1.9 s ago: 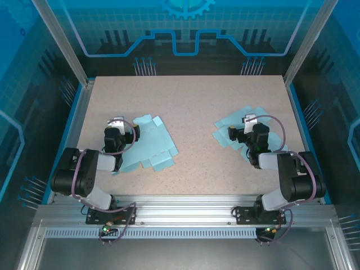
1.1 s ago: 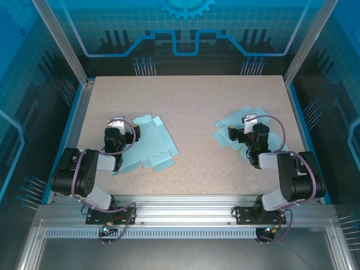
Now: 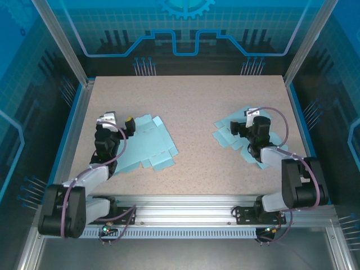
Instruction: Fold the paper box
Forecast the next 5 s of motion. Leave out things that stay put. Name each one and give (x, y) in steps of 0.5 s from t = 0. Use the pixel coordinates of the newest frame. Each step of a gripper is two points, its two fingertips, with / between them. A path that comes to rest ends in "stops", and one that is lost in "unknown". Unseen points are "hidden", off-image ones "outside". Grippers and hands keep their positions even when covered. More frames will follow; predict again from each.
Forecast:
light blue paper box: (143, 146) (143, 146) (143, 146) (143, 146) (143, 146) (144, 143) (148, 137) (166, 127) (169, 130) (170, 133) (171, 135)
robot's left gripper: (109, 119)/(129, 117) (126, 111)/(145, 110) (148, 106)/(164, 110) (146, 112)/(161, 115) (144, 113)/(159, 116) (144, 112)/(159, 115) (143, 102)/(158, 108) (141, 95)/(152, 105) (154, 95)/(162, 113) (162, 94)/(166, 109) (167, 100)/(169, 109)
robot's right gripper: (235, 122)/(254, 120) (232, 122)/(251, 126) (211, 133)/(228, 135) (177, 146)/(187, 147) (170, 147)/(178, 148) (168, 150)/(171, 150) (177, 134)/(177, 134) (196, 120)/(196, 120) (195, 115)/(195, 114) stops

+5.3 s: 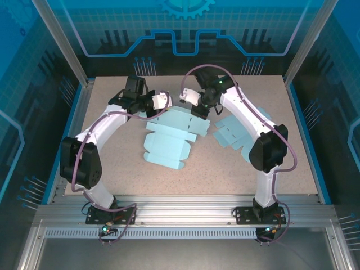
light blue paper box: (173, 135) (181, 135) (190, 135) (193, 134) (192, 133) (191, 134) (191, 134) (191, 134) (190, 135) (189, 137) (188, 139)
robot's left gripper: (168, 104)/(168, 107) (173, 113)/(173, 113) (181, 116)/(181, 116) (183, 113)/(183, 114) (182, 113)/(182, 114) (180, 117)/(180, 118) (178, 116)/(178, 117) (176, 116)/(177, 117) stops
robot's right gripper: (193, 114)/(193, 113) (195, 115)/(200, 108) (208, 105)/(217, 107) (202, 110)/(212, 113) (199, 109)/(203, 111) (201, 116)/(208, 120) (209, 126)/(215, 129) (207, 125)/(213, 128) (204, 124)/(209, 125) (197, 123)/(201, 124) (201, 125)/(205, 127)

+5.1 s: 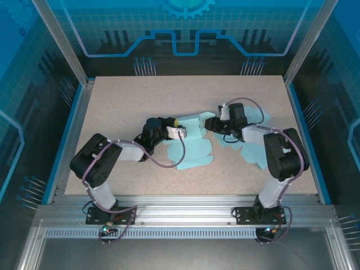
robot's left gripper: (177, 120)/(177, 120) (177, 120)/(177, 120) (176, 119)/(177, 119) (175, 120)/(175, 120) (175, 119)/(175, 120) (176, 116)/(176, 117) (175, 117)/(175, 117) (176, 117)/(176, 117) (173, 105)/(179, 120) (146, 87)/(168, 97) (143, 116)/(162, 116)
robot's right gripper: (205, 124)/(209, 126) (220, 105)/(224, 106) (209, 109)/(212, 110) (204, 120)/(206, 121) (202, 123)/(205, 124) (201, 123)/(204, 123) (199, 121)/(204, 120) (195, 121)/(201, 119) stops

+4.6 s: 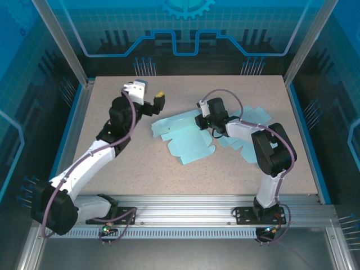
robot's left gripper: (140, 87)/(161, 93) (145, 119)/(163, 119) (145, 126)/(163, 124) (152, 122)/(165, 119) (142, 125)/(158, 120) (139, 143)/(153, 134) (154, 141)/(165, 132) (160, 138)/(171, 130) (162, 133)/(172, 126) (165, 130)/(175, 124) (159, 127)/(170, 124)

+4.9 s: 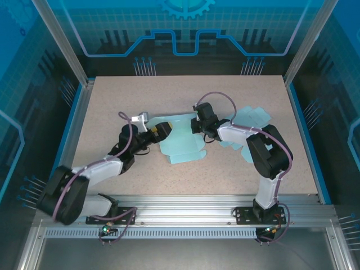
robot's left gripper: (160, 129)/(171, 125) (128, 115)/(144, 110) (130, 123)/(141, 118) (145, 124)/(155, 120) (151, 130)/(161, 126) (154, 133)/(165, 131) (157, 127)/(168, 129) (160, 126)/(164, 127) (159, 128)/(161, 128) (160, 130)/(161, 131) (155, 130)/(156, 130)

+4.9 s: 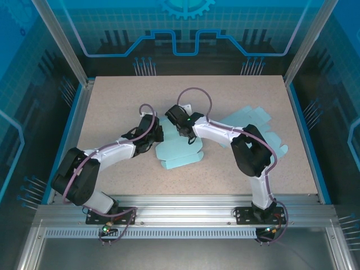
light blue paper box: (178, 142) (176, 144) (175, 146) (174, 147) (172, 146) (173, 146) (180, 148) (187, 153) (183, 149) (183, 144) (186, 140)
robot's left gripper: (156, 130)/(157, 130) (154, 130)/(155, 129) (154, 136)/(158, 135) (154, 142)/(158, 141) (154, 141)/(155, 140) (148, 142)/(157, 139) (136, 129)/(154, 122) (129, 134)/(145, 125) (133, 137)/(149, 128) stops
robot's right gripper: (191, 125)/(192, 124) (188, 128)/(189, 127) (188, 132)/(190, 132) (187, 133)/(189, 133) (186, 133)/(187, 133) (185, 134)/(187, 134) (188, 134)/(189, 133) (191, 146)/(194, 142) (184, 137)/(191, 130) (190, 140)/(194, 136) (192, 134)/(192, 133)

